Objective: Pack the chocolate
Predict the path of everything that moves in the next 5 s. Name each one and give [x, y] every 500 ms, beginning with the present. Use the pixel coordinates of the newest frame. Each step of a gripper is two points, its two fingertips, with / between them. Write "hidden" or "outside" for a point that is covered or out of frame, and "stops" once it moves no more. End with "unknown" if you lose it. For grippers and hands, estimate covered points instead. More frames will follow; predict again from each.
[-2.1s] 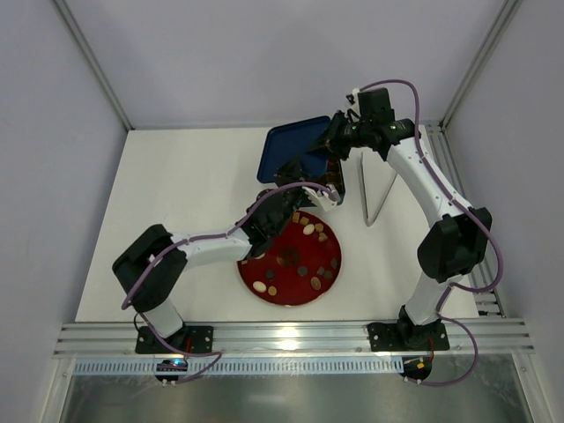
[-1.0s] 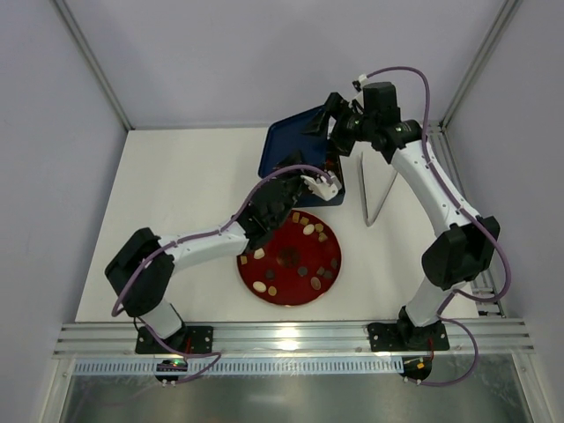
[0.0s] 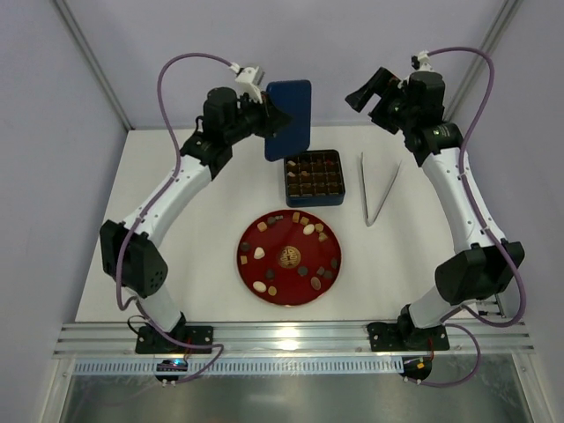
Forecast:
blue square tin lid: [288, 121] [299, 140] [306, 150] [307, 160] [308, 167] [306, 170] [303, 171] [300, 171] [297, 172] [292, 172] [288, 173]
robot's left gripper: [291, 118]/[292, 118] [294, 135]/[295, 134] [298, 145]/[298, 145] [300, 154]/[300, 154] [300, 161]/[300, 159] [299, 166]/[299, 162] [296, 168]/[297, 162] [294, 172]/[296, 167] [291, 174]/[294, 168] [284, 171]/[288, 164] [280, 177]/[284, 170]
robot's right gripper: [349, 98]/[373, 113] [336, 136]/[359, 148] [330, 143]/[352, 155] [328, 152]/[349, 164] [323, 157]/[344, 169] stops

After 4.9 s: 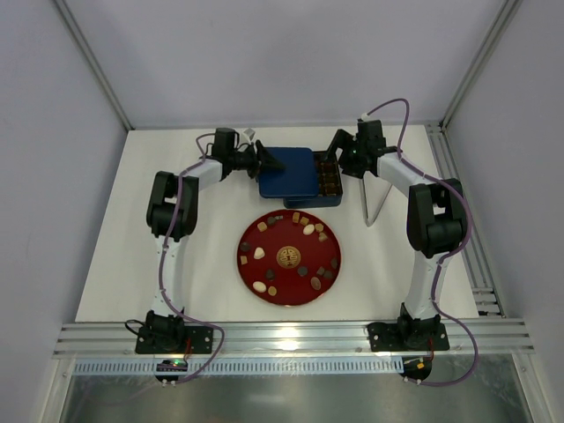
robot's left gripper: [280, 175]/[284, 168] [277, 177]/[282, 170] [277, 173]/[282, 167] [277, 174]/[283, 167] [278, 174]/[285, 168] [276, 177]/[284, 170] [275, 182]/[285, 174] [275, 182]/[287, 174] [274, 183]/[288, 175] [274, 183]/[289, 175] [273, 186]/[294, 175]
robot's right gripper: [321, 160]/[342, 170] [320, 160]/[340, 170] [317, 167]/[337, 177] [316, 166]/[336, 177] [316, 166]/[336, 177] [315, 167]/[335, 177] [312, 167]/[332, 177] stops

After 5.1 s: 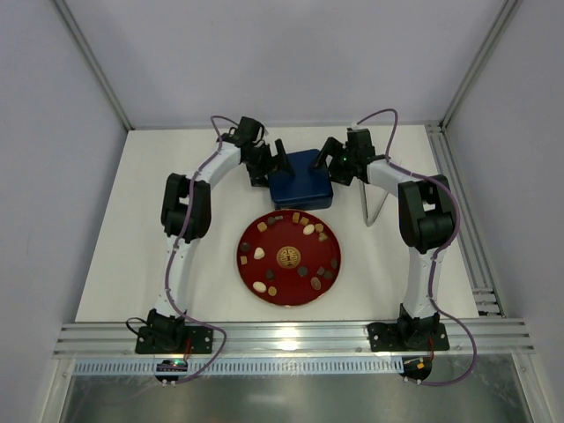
robot's left gripper: [273, 186]/[294, 175] [273, 185]/[294, 176] [270, 184]/[293, 177] [268, 183]/[292, 176] [266, 180]/[290, 175] [265, 179]/[289, 176] [264, 178]/[289, 174] [264, 176]/[289, 173] stops

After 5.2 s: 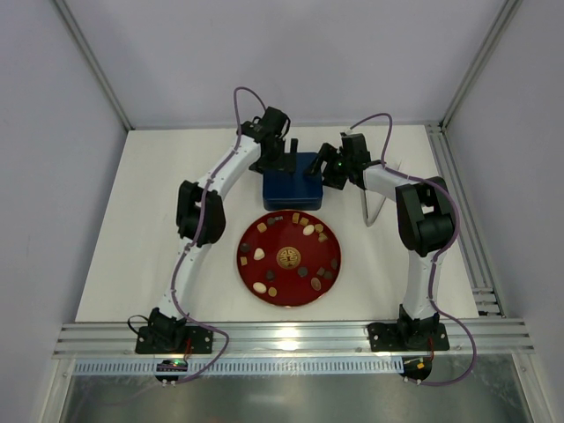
robot's left gripper: [266, 173]/[292, 174] [265, 173]/[291, 175] [264, 174]/[291, 176] [264, 175]/[291, 176] [265, 178]/[291, 177] [269, 180]/[295, 178] [271, 182]/[296, 179] [271, 185]/[294, 180] [271, 187]/[293, 182] [270, 191]/[293, 184] [256, 187]/[280, 181]
robot's right gripper: [304, 173]/[321, 182] [307, 174]/[320, 181] [308, 173]/[320, 180] [310, 174]/[320, 179] [311, 175]/[322, 181] [315, 187]/[326, 192] [318, 193]/[328, 198] [320, 193]/[328, 197] [320, 191]/[328, 195] [319, 186]/[328, 190] [322, 173]/[338, 179]

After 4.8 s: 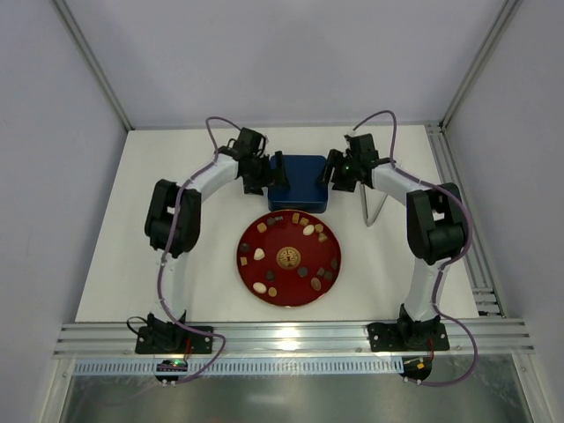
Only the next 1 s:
robot's left gripper: [264, 193]/[288, 187] [248, 170]/[273, 164] [225, 182]/[252, 179]
robot's right gripper: [318, 181]/[333, 187] [327, 155]/[348, 163] [361, 159]/[389, 165]

